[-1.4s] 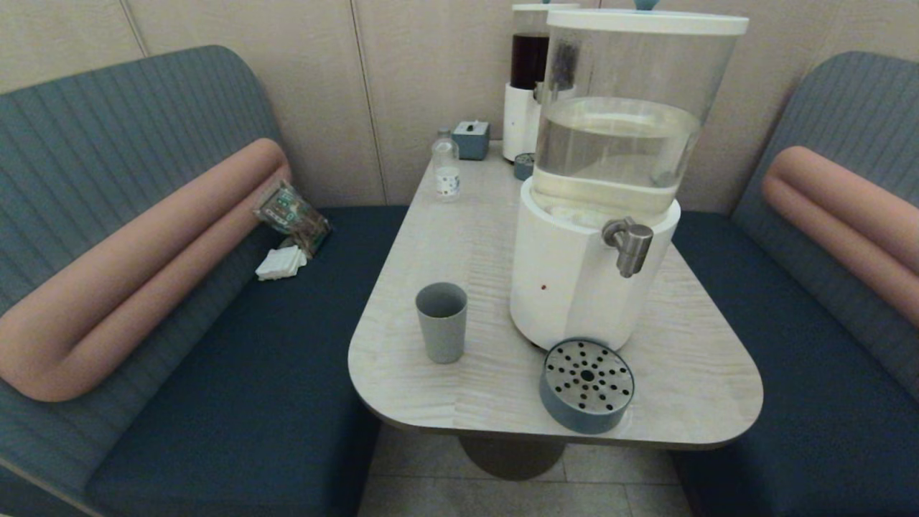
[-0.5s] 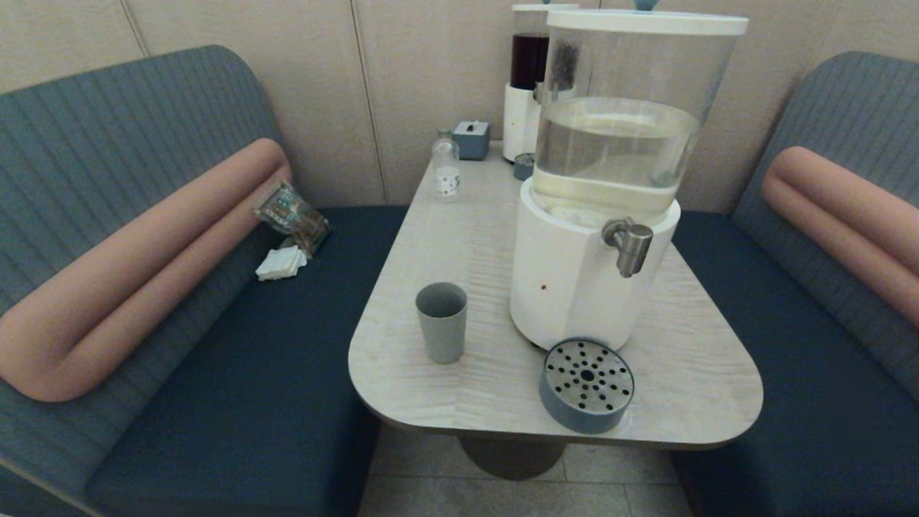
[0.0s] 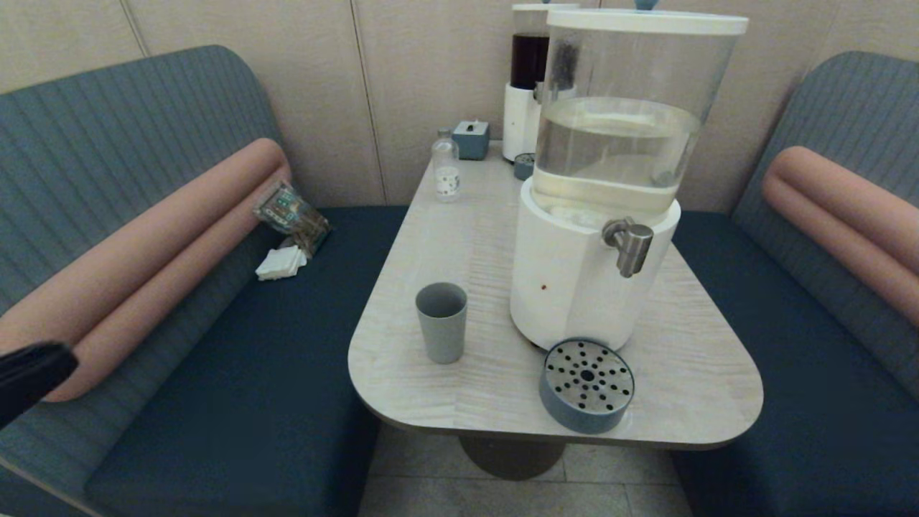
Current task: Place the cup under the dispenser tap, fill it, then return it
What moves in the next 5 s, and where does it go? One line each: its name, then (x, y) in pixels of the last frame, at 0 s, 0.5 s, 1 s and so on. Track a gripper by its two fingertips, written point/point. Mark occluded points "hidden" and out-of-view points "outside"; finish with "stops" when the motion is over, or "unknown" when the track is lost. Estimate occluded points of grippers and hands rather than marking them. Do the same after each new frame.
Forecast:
grey cup: (442, 322) (442, 322) (442, 322) (442, 322) (442, 322) (442, 322) (442, 321) (441, 316) (439, 311) (465, 310) (522, 311)
left gripper: (65, 346)/(76, 360) (158, 334)/(175, 356) (252, 322)/(274, 351) (326, 313)/(351, 348) (360, 310)/(383, 349) (393, 307)/(416, 350) (423, 303)/(447, 348) (438, 303)/(464, 338) (439, 304)/(465, 332) (464, 305)/(493, 334) (520, 305)/(554, 337)

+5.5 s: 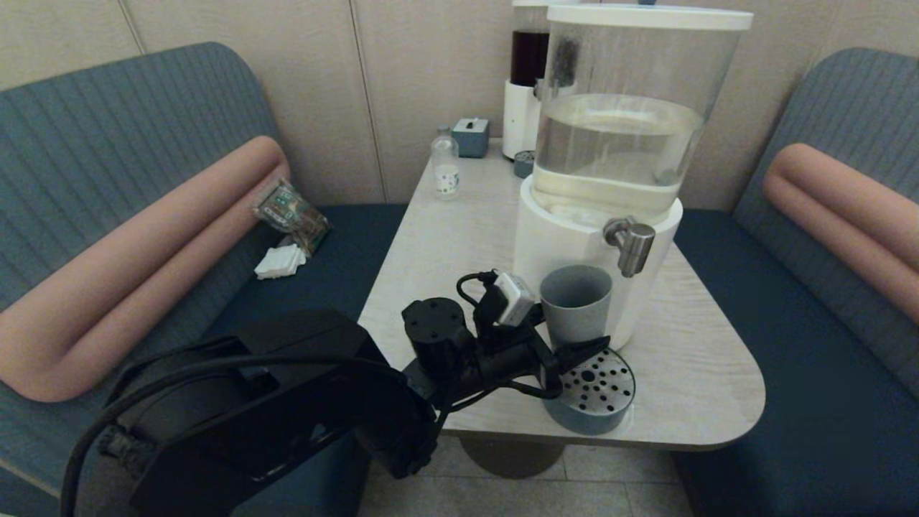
grey cup: (576, 312) (584, 320) (592, 327) (605, 333) stops
left gripper: (572, 306)/(610, 339) (582, 315)/(619, 346) (592, 323)/(627, 353) (597, 326)/(636, 367) (585, 321)/(629, 375) (560, 325)/(605, 382) (517, 320)/(553, 365) (316, 237)/(340, 261) (161, 171)/(178, 180) outside outside

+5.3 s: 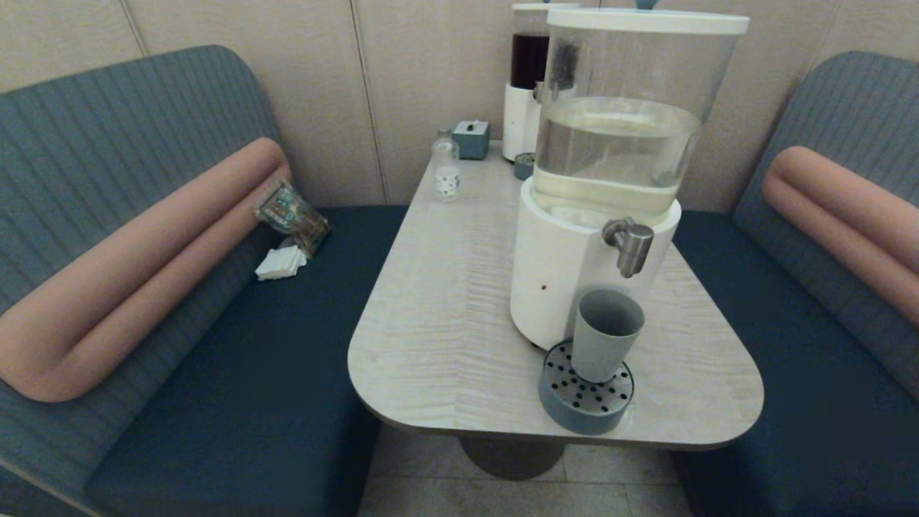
right gripper: outside outside outside outside outside outside (735, 199)/(737, 205) (691, 205)/(692, 211) (658, 213)/(660, 218) (642, 213)/(643, 219) (630, 215)/(631, 221)

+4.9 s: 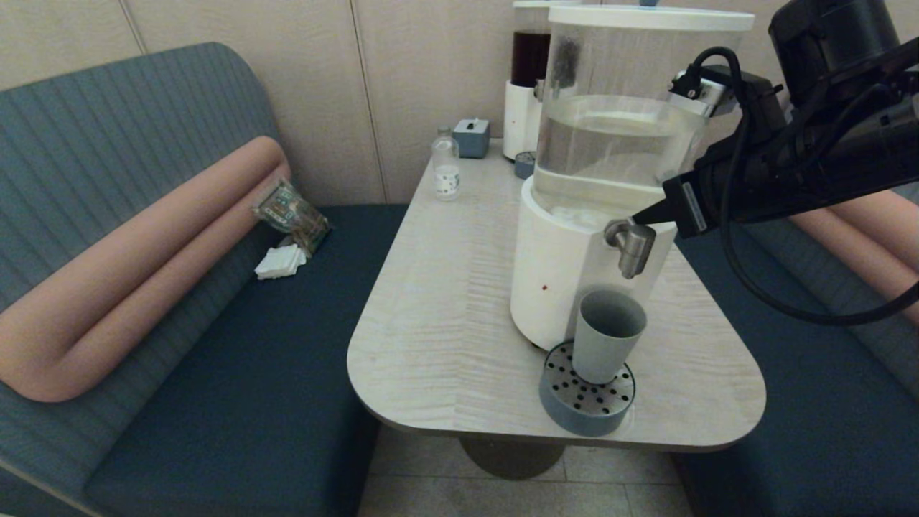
right gripper: (632, 215)/(633, 221) (626, 214)/(628, 219) (619, 214)/(621, 220) (621, 213)/(623, 218) (630, 208)/(631, 214) (664, 208)/(665, 214) (709, 213)/(711, 218) outside outside outside outside

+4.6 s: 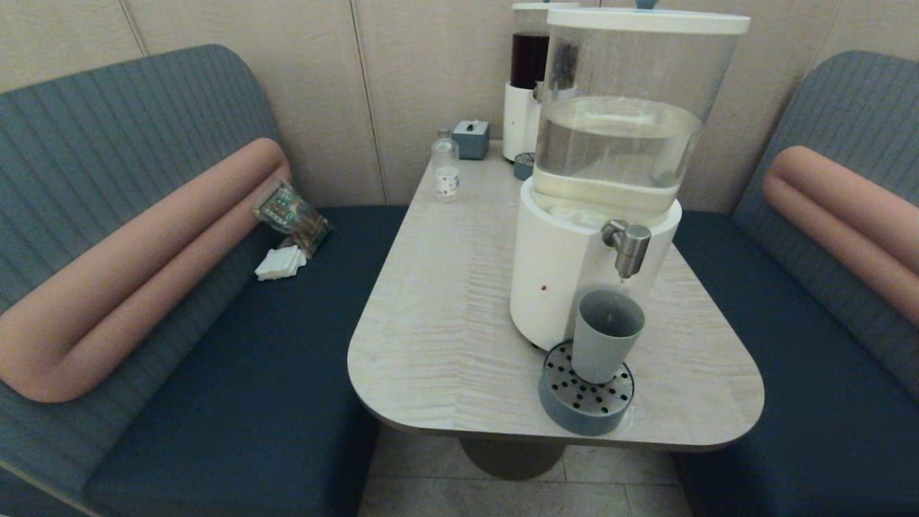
left gripper: outside outside outside outside outside outside (29, 347)/(33, 355) (238, 241)/(247, 254) (323, 235)/(330, 246) (409, 228)/(415, 238) (494, 222)/(498, 230)

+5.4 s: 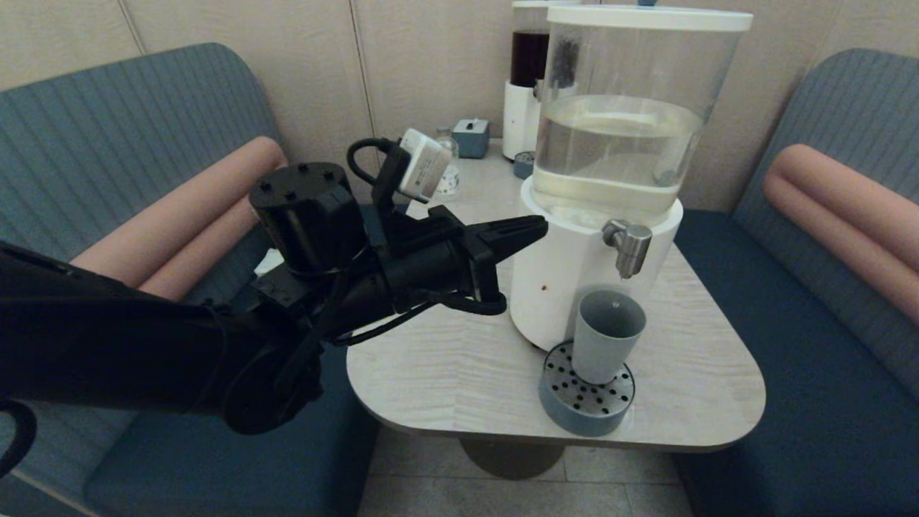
left gripper: (544, 218)/(547, 227) (568, 229)/(572, 237) (590, 230)/(593, 237) (600, 225)/(603, 232) (605, 223)/(608, 230) (612, 222)/(615, 229) (616, 220)/(619, 227) (621, 221)/(624, 228) (622, 221)/(626, 228) stops

